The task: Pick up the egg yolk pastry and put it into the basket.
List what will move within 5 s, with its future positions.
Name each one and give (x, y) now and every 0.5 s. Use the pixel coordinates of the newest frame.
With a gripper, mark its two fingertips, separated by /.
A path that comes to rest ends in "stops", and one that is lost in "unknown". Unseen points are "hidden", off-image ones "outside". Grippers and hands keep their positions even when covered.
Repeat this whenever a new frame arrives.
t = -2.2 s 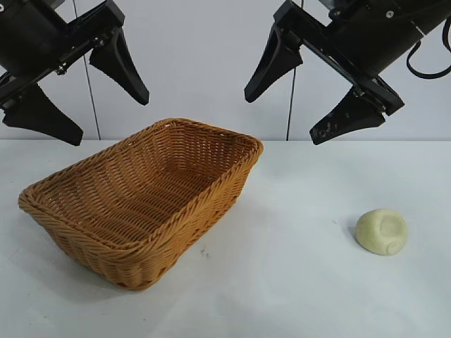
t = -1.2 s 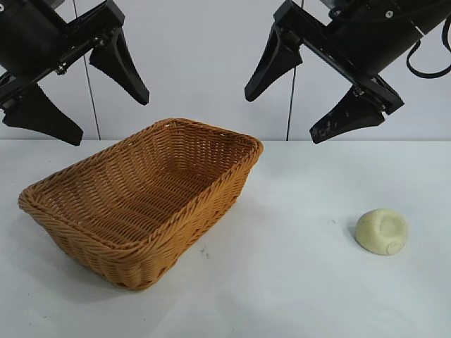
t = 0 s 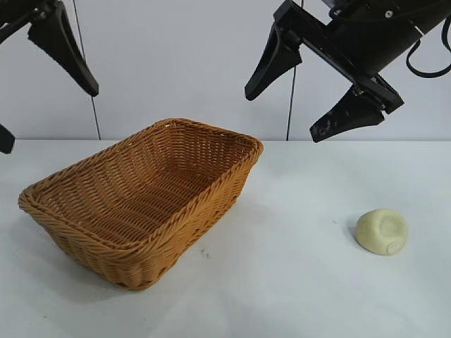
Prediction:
wicker basket: (141, 203) (141, 203) (141, 203) (141, 203) (144, 202) (162, 194) (179, 189) (185, 203) (190, 211) stops
left gripper: (9, 151)/(95, 94) (0, 192)/(82, 149) (14, 242)/(92, 185) (29, 255)/(98, 196) (35, 279)/(95, 231) (45, 232)/(85, 213) (56, 193)/(79, 198) (73, 197)/(94, 204) (79, 191)/(109, 194) (68, 170)/(124, 162) (37, 125)/(94, 120)

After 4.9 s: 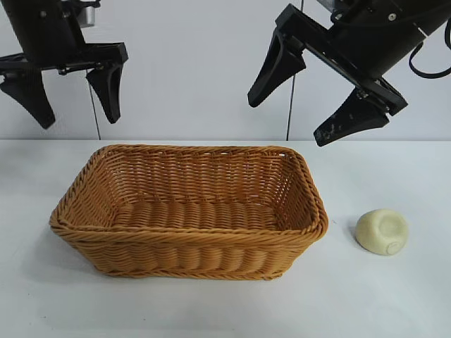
pale yellow egg yolk pastry: (381, 232) (381, 232) (381, 232) (381, 232) (381, 232) (381, 232) (381, 232) (381, 232) (381, 232) (382, 213) (369, 155)
left gripper: (48, 127)/(113, 123) (2, 117)/(32, 112) (0, 124)/(0, 120) outside outside outside outside outside outside outside outside
right gripper: (252, 106)/(319, 144) (252, 106)/(319, 144) (252, 106)/(319, 144) (252, 107)/(319, 144) (254, 109)/(321, 145) (273, 123)/(342, 149) (321, 151)/(395, 163) (354, 190)/(428, 200) (354, 226)/(415, 233) (372, 212)/(403, 209) (362, 156)/(386, 145)

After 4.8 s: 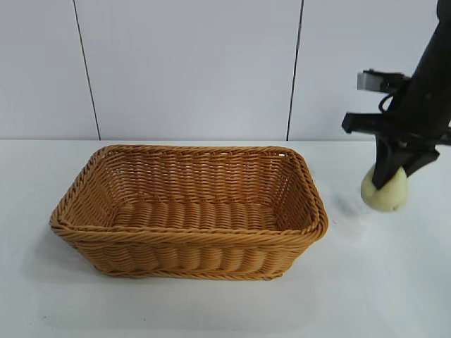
pale yellow egg yolk pastry: (384, 187) (343, 111) (230, 137) (200, 201) (199, 213) stops
right gripper: (378, 188)/(402, 179) (336, 112)/(360, 99) (224, 139)/(247, 125) (192, 200)/(215, 188) (185, 155)/(248, 146) (264, 134)/(328, 129) (343, 113)/(408, 113) outside outside outside outside

